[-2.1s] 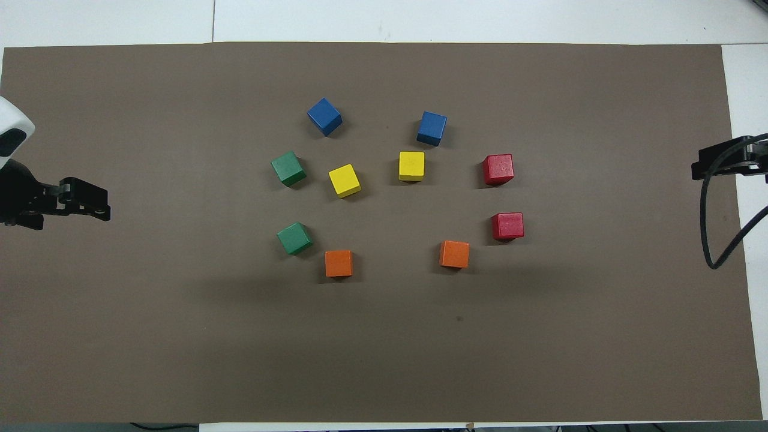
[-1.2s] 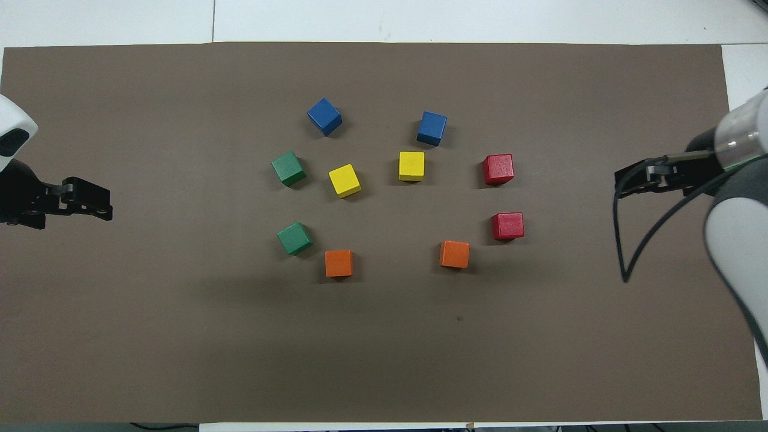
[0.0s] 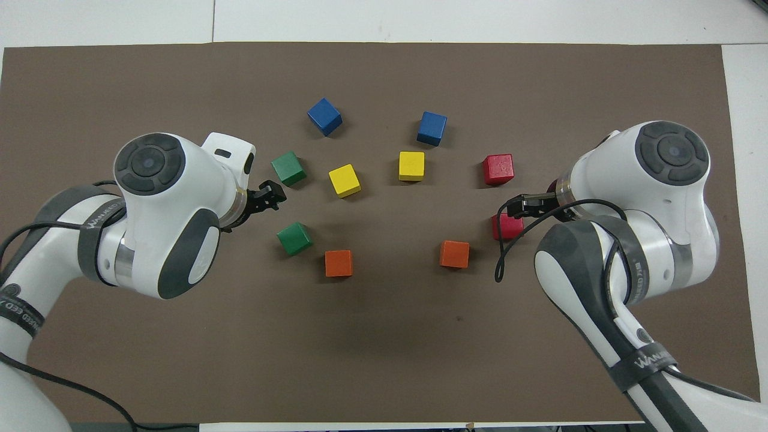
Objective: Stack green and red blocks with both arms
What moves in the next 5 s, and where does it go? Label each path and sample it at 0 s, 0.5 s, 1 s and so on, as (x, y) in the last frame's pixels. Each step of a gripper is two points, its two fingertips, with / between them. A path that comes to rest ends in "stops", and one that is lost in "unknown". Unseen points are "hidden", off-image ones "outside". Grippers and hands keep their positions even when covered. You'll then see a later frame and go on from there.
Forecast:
green block: (294, 239) (294, 239) (294, 239) (294, 239) (277, 235) (202, 218) (137, 199) (149, 185) (151, 188) (152, 191) (154, 194)
red block: (508, 226) (508, 226) (508, 226) (508, 226) (507, 225) (505, 224) (517, 213) (583, 180) (591, 188) (599, 196) (605, 203)
robot's left gripper: (273, 203)/(230, 224) (306, 212)/(266, 232) (306, 218)/(268, 238) (314, 224)/(277, 245) (304, 232)/(283, 244) (212, 212)/(187, 218) (148, 191)/(123, 193) (163, 182)/(139, 182) (168, 186)/(144, 185) (166, 188)/(142, 190) (167, 189)/(143, 193)
robot's right gripper: (566, 211)/(518, 212) (547, 215)/(501, 216) (542, 219)/(498, 219) (538, 221)/(495, 221) (533, 225)/(491, 226) (513, 230)/(484, 231) (522, 222)/(497, 222) (597, 188)/(571, 188) (611, 196)/(586, 199) (614, 204)/(589, 208) (618, 207)/(593, 211)

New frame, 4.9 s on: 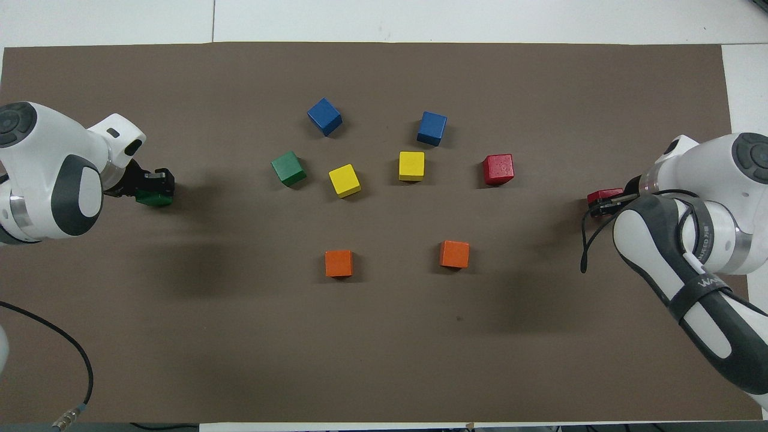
robot's left gripper: (167, 189)/(143, 192) (168, 192)/(144, 195) (173, 190)/(136, 194) (178, 152)/(134, 164) (265, 145)/(223, 163) (299, 147)/(261, 168) (304, 157)/(267, 177) (304, 157)/(268, 178) (305, 158)/(270, 178) (306, 158)/(271, 179) (298, 166)/(276, 179)
robot's right gripper: (618, 207)/(593, 210) (617, 208)/(593, 212) (617, 208)/(593, 212) (620, 208)/(595, 212) (626, 209)/(602, 212) (627, 210)/(603, 213) (642, 210)/(604, 214) (623, 186)/(579, 187) (599, 144)/(550, 147) (541, 155)/(498, 158) (531, 168)/(491, 171)

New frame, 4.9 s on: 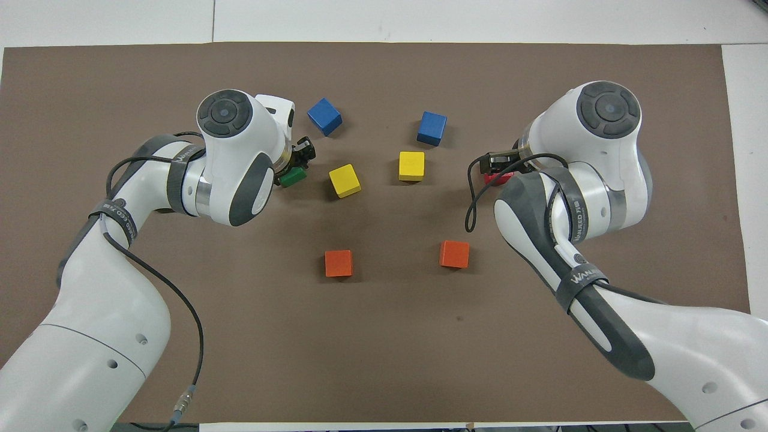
green block: (289, 170) (207, 172) (144, 178) (129, 186) (135, 189) stops
red block: (498, 169) (498, 169) (498, 169) (498, 169) (498, 169) (499, 169) (517, 159) (571, 155) (613, 177) (637, 197) (642, 203)
robot's left gripper: (302, 162)/(275, 179) (254, 166)/(230, 176) (154, 179)/(126, 182) (141, 190)/(114, 190) (151, 191)/(126, 192) (150, 191)/(125, 193) (154, 193)/(128, 195) (154, 193)/(129, 196) (154, 193)/(128, 195) (159, 190)/(116, 195) (128, 189)/(79, 195)
robot's right gripper: (532, 166)/(491, 169) (527, 175)/(487, 176) (524, 179)/(485, 181) (520, 179)/(482, 180) (521, 177)/(482, 179) (518, 174)/(482, 175) (512, 170)/(488, 171) (595, 152)/(569, 154) (624, 183)/(598, 187) (647, 205)/(622, 209) (647, 210)/(622, 214)

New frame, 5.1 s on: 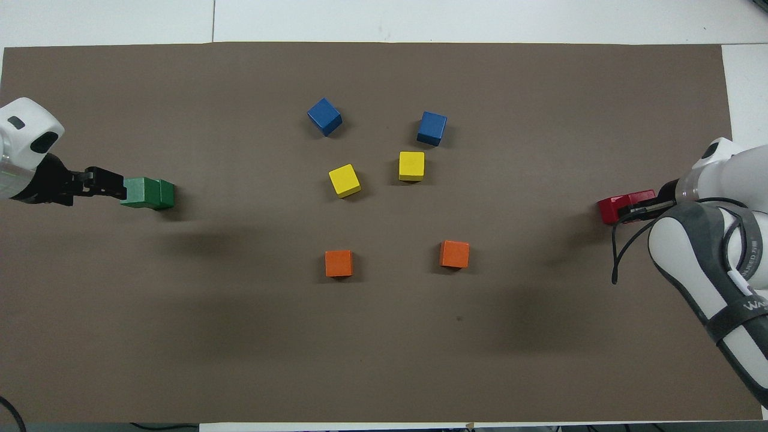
robot's left gripper: (120, 192)/(69, 198) (100, 195)/(44, 201) (103, 199)/(47, 204) (104, 204)/(48, 209) (101, 205)/(43, 210) (78, 201)/(16, 206) (96, 203)/(31, 203) stops
robot's right gripper: (647, 210)/(622, 215) (646, 210)/(621, 215) (644, 209)/(619, 214) (643, 210)/(618, 215) (642, 211)/(618, 216) (644, 211)/(619, 216) (644, 211)/(619, 216) (653, 209)/(614, 217) (665, 186)/(619, 192) (705, 175)/(649, 183) (758, 184)/(693, 191)

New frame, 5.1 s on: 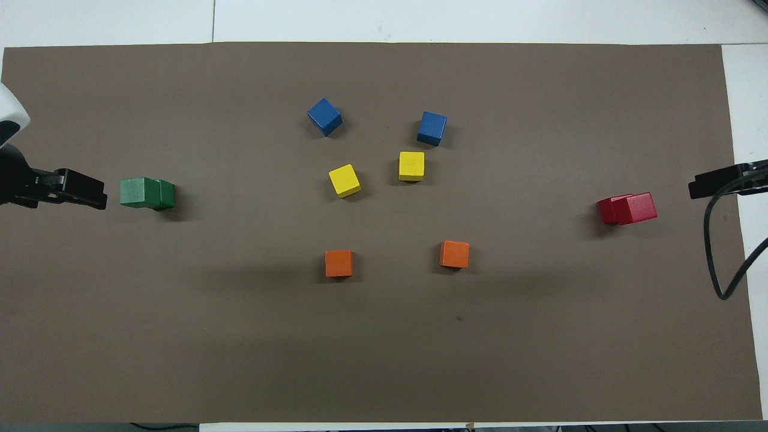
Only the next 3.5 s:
robot's right gripper: (762, 183)/(696, 190) (762, 184)/(696, 191) outside/(710, 184) outside/(704, 187) outside/(712, 207) outside/(711, 209) outside/(705, 208) outside/(711, 203)

